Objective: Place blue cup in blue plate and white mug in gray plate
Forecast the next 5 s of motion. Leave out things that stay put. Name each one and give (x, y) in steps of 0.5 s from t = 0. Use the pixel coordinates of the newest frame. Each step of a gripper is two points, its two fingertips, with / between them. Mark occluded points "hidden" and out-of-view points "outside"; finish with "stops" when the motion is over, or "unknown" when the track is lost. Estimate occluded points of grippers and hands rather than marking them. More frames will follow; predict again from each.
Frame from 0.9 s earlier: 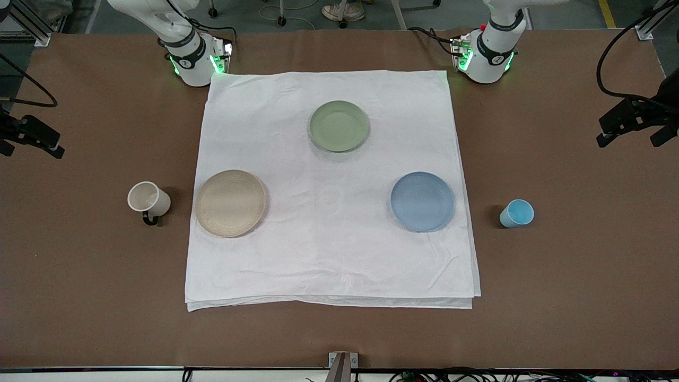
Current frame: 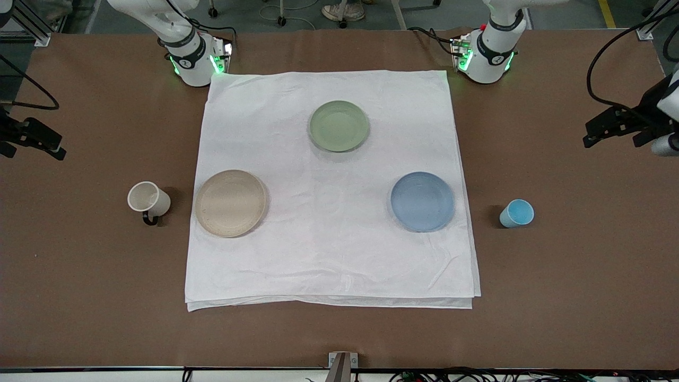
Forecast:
blue cup: (517, 213) (517, 213) (517, 213) (516, 213) (515, 213) (515, 212) (495, 205) hidden hidden hidden (421, 193)
white mug with black handle: (150, 201) (150, 201) (150, 201) (150, 201) (150, 201) (150, 201) (150, 201) (150, 201) (151, 200) (154, 192) (195, 186)
robot's left gripper: (585, 145)/(631, 144) (546, 188)/(582, 186) (510, 199)/(540, 194) (494, 210)/(522, 205) (495, 211)/(513, 208) (504, 211)/(505, 211) (489, 204)/(491, 204) (428, 190)/(429, 190) (409, 192)/(411, 192) (407, 201)/(418, 198) (457, 189)/(493, 182)
robot's right gripper: (17, 155)/(63, 157) (52, 183)/(93, 184) (83, 204)/(119, 206) (108, 223)/(140, 225) (121, 223)/(151, 224) (127, 223)/(156, 220) (134, 221)/(160, 218) (144, 219)/(158, 217) (151, 217)/(154, 216) (150, 210)/(153, 209) (197, 203)/(201, 202)

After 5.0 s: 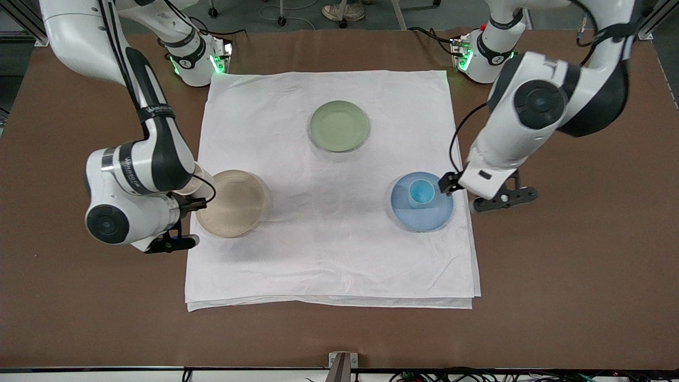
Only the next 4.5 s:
white mug with black handle: (193, 186) (212, 193) (219, 196) (231, 196) stops
robot's left gripper: (448, 192)/(483, 185) (539, 160)/(580, 158) (582, 147)/(626, 146) (587, 141)/(632, 141) (588, 143)/(633, 144) (586, 150)/(631, 150) stops
robot's right gripper: (194, 202)/(197, 202) (215, 212)/(218, 212) (220, 215)/(223, 215) (223, 213)/(229, 213) (194, 217)/(224, 219) (135, 225)/(172, 230) (34, 206)/(75, 214) outside/(35, 197) (7, 180)/(53, 181) (8, 177)/(54, 179)

